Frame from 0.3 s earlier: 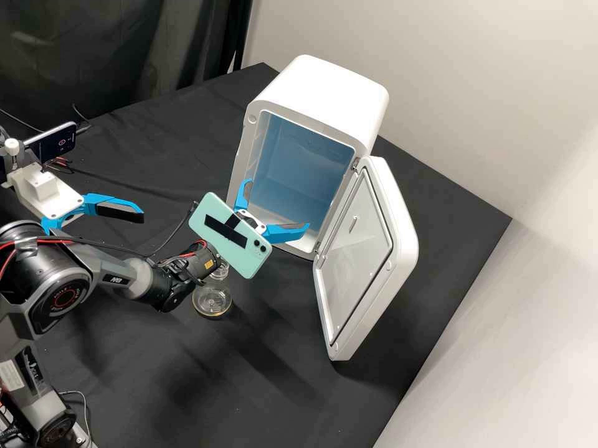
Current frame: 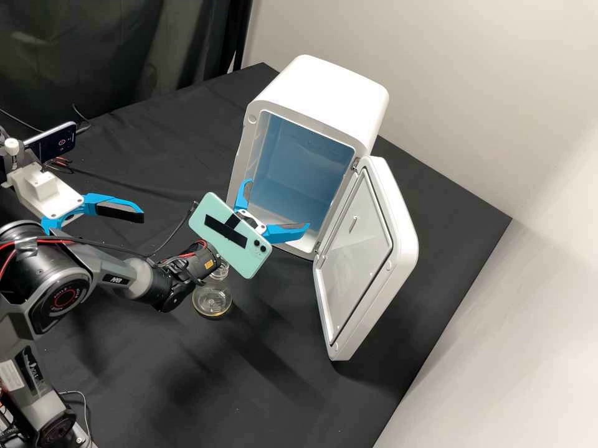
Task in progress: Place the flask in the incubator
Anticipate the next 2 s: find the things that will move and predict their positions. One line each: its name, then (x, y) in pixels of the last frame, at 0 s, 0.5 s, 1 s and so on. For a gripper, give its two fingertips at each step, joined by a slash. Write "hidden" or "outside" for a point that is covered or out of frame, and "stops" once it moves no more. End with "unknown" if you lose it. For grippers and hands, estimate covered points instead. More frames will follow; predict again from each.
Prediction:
robot's left gripper: (60, 261)/(137, 212) (46, 281)/(126, 232) (68, 293)/(136, 244) (84, 277)/(142, 229) (90, 255)/(141, 210)

